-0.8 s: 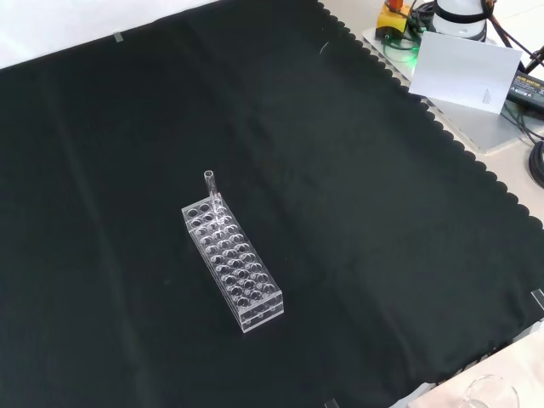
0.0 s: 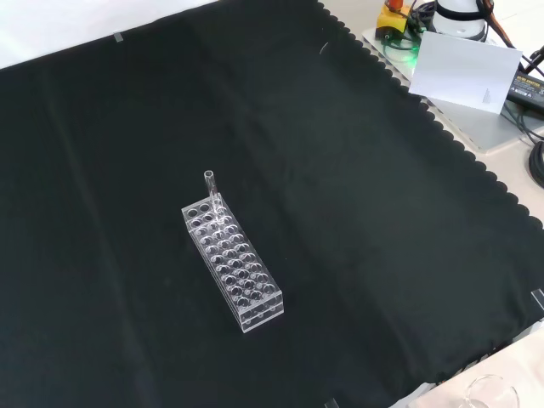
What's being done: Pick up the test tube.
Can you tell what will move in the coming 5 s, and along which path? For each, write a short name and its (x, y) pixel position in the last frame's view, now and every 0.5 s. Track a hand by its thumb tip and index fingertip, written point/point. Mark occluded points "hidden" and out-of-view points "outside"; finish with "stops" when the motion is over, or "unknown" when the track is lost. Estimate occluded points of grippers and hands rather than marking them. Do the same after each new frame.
white five-fingered robot hand: outside outside outside outside outside outside (258, 113)/(196, 129) (251, 148)/(193, 169) (243, 156)/(187, 178) (235, 158)/(181, 180) (230, 165)/(181, 184)

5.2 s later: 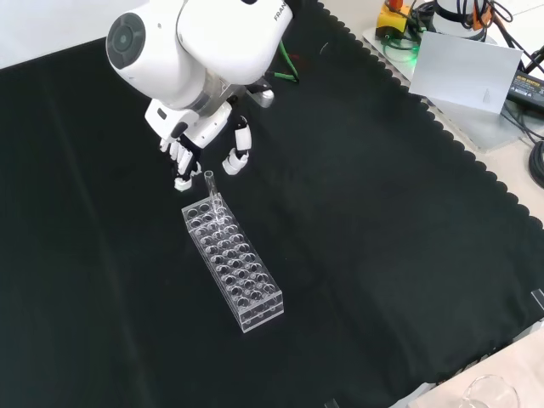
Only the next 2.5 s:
clear glass test tube: (214, 198) (214, 198) (216, 198) (215, 196) (211, 189) (210, 184)
white five-fingered robot hand: (229, 169)/(183, 186) (230, 178)/(195, 190) (224, 181)/(201, 188) (217, 177)/(202, 183) (212, 171)/(196, 176) (211, 166)/(194, 171)

